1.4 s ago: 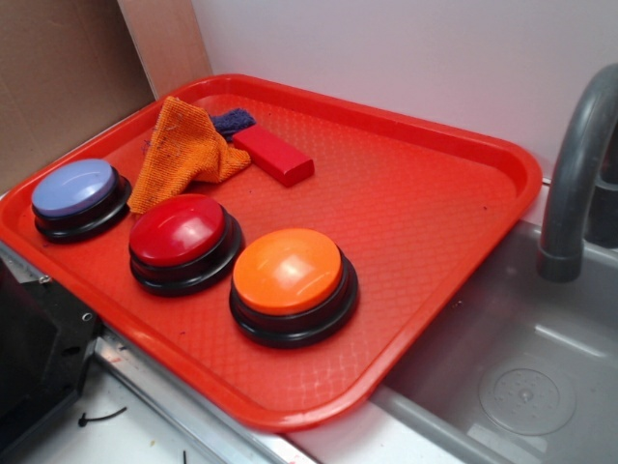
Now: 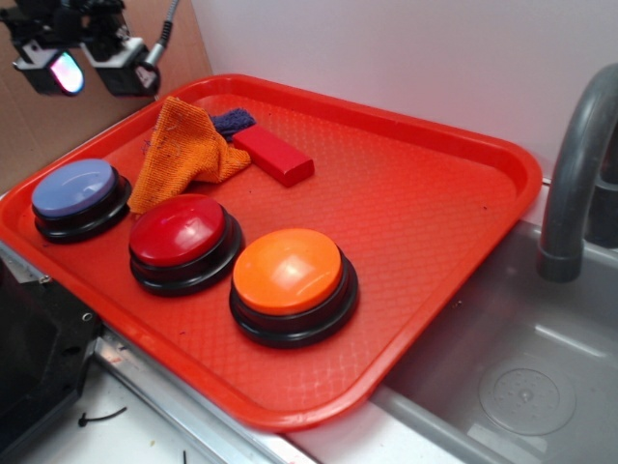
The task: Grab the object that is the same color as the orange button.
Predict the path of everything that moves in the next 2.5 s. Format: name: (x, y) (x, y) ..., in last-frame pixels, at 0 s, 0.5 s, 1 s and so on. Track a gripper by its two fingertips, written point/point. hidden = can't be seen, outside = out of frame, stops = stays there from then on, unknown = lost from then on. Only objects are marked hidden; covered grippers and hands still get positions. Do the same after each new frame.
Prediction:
orange cloth: (183, 155) (183, 157) (180, 161) (175, 153) (176, 101) (189, 16)
robot's right gripper: (83, 95)/(145, 93) (142, 140)/(203, 140) (161, 165)/(211, 166) (176, 164)/(200, 166) (184, 85)/(202, 87) outside

